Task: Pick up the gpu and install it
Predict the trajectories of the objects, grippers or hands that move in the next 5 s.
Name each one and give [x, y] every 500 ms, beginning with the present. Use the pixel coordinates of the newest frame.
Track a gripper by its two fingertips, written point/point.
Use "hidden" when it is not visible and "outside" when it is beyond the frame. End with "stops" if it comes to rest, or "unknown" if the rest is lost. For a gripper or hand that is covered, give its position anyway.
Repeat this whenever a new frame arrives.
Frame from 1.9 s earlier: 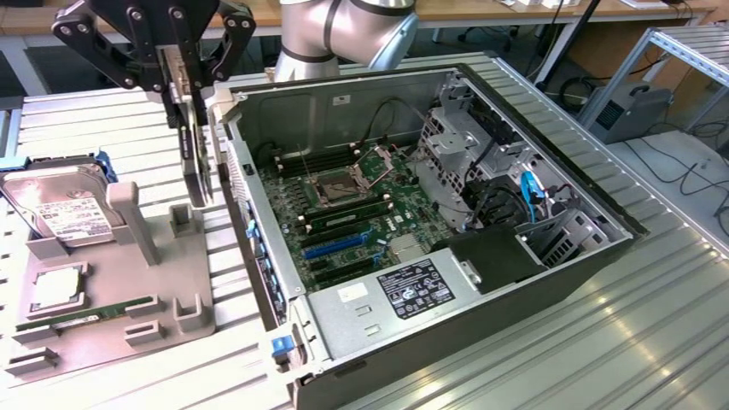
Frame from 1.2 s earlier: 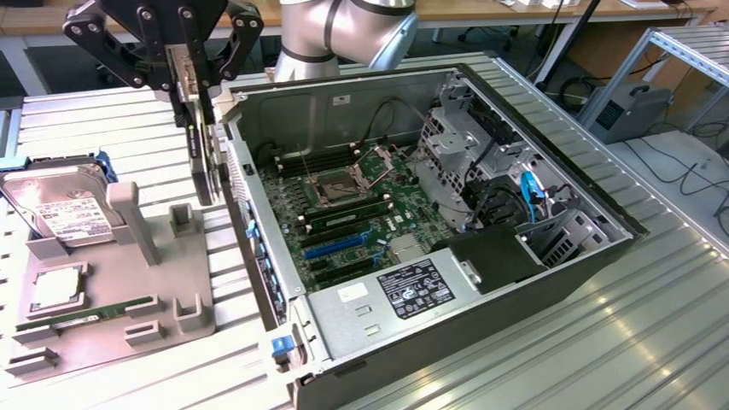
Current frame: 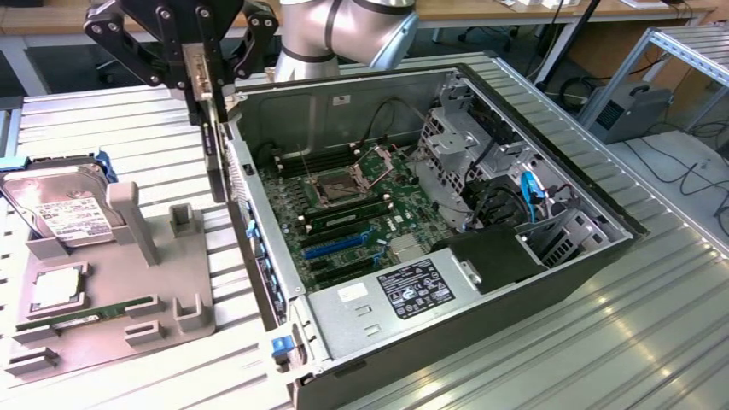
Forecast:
graphics card: [213, 139] [220, 138] [228, 137] [235, 137] [241, 136] [247, 135] [253, 134] [260, 133] [265, 132] [270, 132] [275, 131]
gripper: [221, 116]/[201, 118] [228, 115]/[209, 117] [236, 114]/[217, 116] [242, 113]/[224, 115] [248, 112]/[230, 114] [254, 111]/[236, 113] [259, 110]/[241, 113] [265, 110]/[247, 112] [270, 109]/[252, 111] [275, 108]/[257, 110] [281, 107]/[264, 109]

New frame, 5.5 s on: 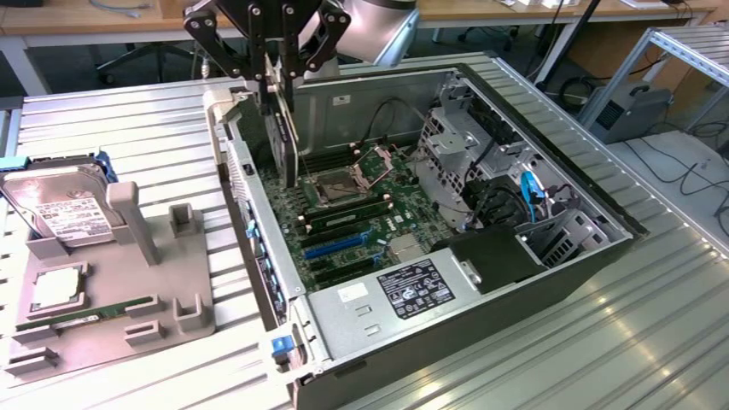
graphics card: [280, 130] [288, 129] [294, 128] [300, 127] [308, 126] [313, 125] [319, 124] [325, 123] [330, 122] [336, 122] [344, 121]
gripper: [286, 107]/[269, 109] [292, 106]/[275, 108] [299, 105]/[282, 107] [304, 104]/[288, 106] [310, 104]/[294, 105] [315, 103]/[299, 105] [321, 102]/[304, 104] [326, 101]/[310, 103] [331, 101]/[315, 102] [337, 100]/[322, 102] [345, 99]/[330, 101]

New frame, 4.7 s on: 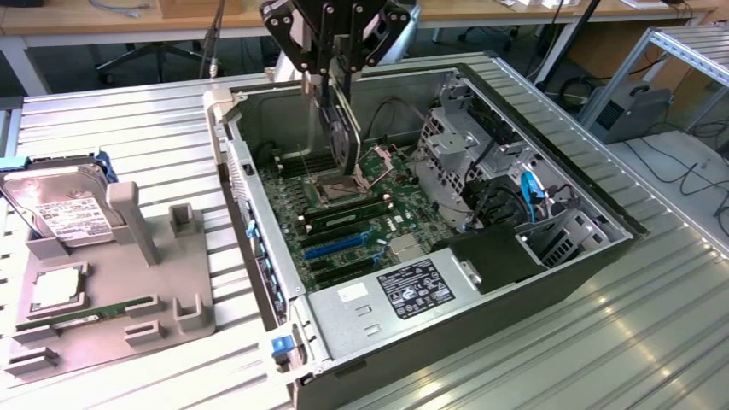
graphics card: [338, 122] [347, 121] [351, 122] [354, 123] [356, 125] [358, 127] [358, 130] [358, 133] [358, 135] stops
gripper: [341, 100]/[326, 101] [349, 99]/[334, 101] [353, 100]/[339, 101] [357, 102]/[342, 104] [360, 104]/[345, 106] [361, 106]/[346, 108] [361, 109]/[346, 110] [361, 111]/[347, 113] [361, 114]/[346, 116] stops

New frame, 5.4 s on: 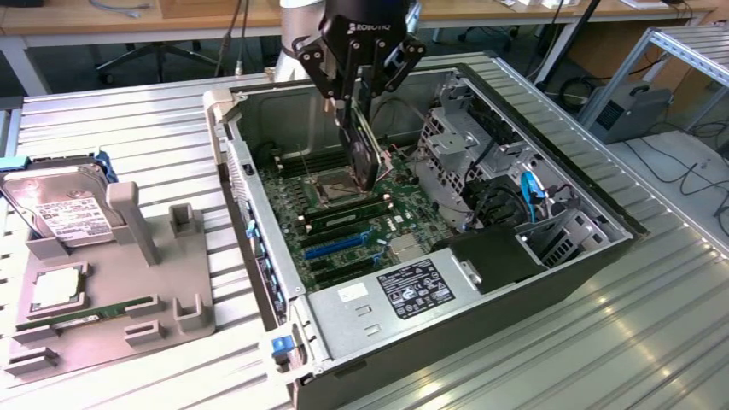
graphics card: [358, 142] [358, 145] [358, 148] [358, 151] [363, 151] [369, 150] [376, 149] [382, 149] [387, 148] [393, 147] [394, 147]
gripper: [360, 121]/[346, 123] [359, 124]/[346, 126] [359, 127]/[345, 128] [359, 130]/[346, 132] [362, 131]/[348, 133] [370, 131]/[356, 132] [378, 130]/[365, 132] [384, 129]/[371, 131] [390, 128]/[377, 129] stops

